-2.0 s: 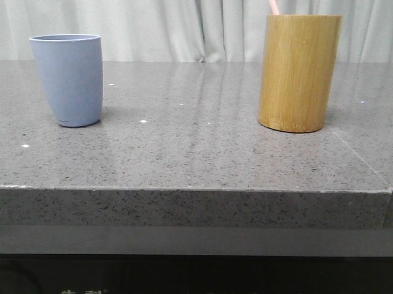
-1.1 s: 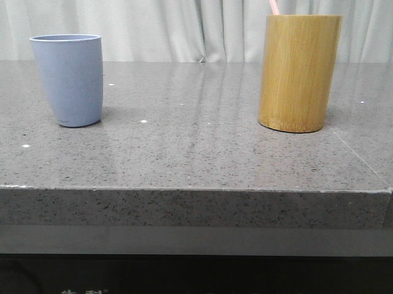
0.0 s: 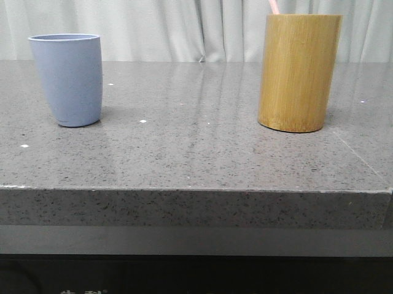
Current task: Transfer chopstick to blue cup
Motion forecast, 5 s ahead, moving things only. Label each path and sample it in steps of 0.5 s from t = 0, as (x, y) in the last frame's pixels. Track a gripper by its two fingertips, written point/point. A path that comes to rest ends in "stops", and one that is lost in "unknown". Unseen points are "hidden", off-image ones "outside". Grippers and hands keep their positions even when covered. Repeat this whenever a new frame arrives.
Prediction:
blue cup: (69, 80) (69, 80) (69, 80) (69, 80) (69, 80) (69, 80) (70, 74) (74, 62) (170, 48) (199, 80) (205, 80)
black gripper: outside outside outside outside outside outside (78, 64)/(117, 63) (95, 52)/(108, 50) (192, 37)/(205, 34) (220, 67)/(233, 66) (217, 35)/(250, 37)

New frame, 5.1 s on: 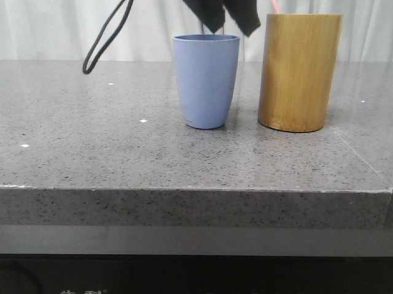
pink chopstick: (276, 13) (276, 13) (276, 13) (276, 13) (276, 13) (276, 13) (276, 13) (276, 7) hidden hidden (193, 19)

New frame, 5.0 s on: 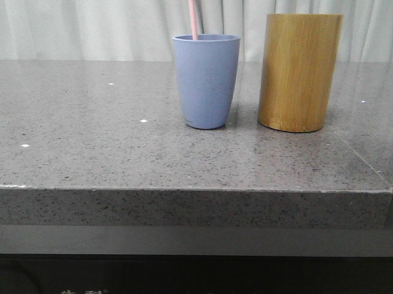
pink chopstick: (193, 19) (183, 24) stops

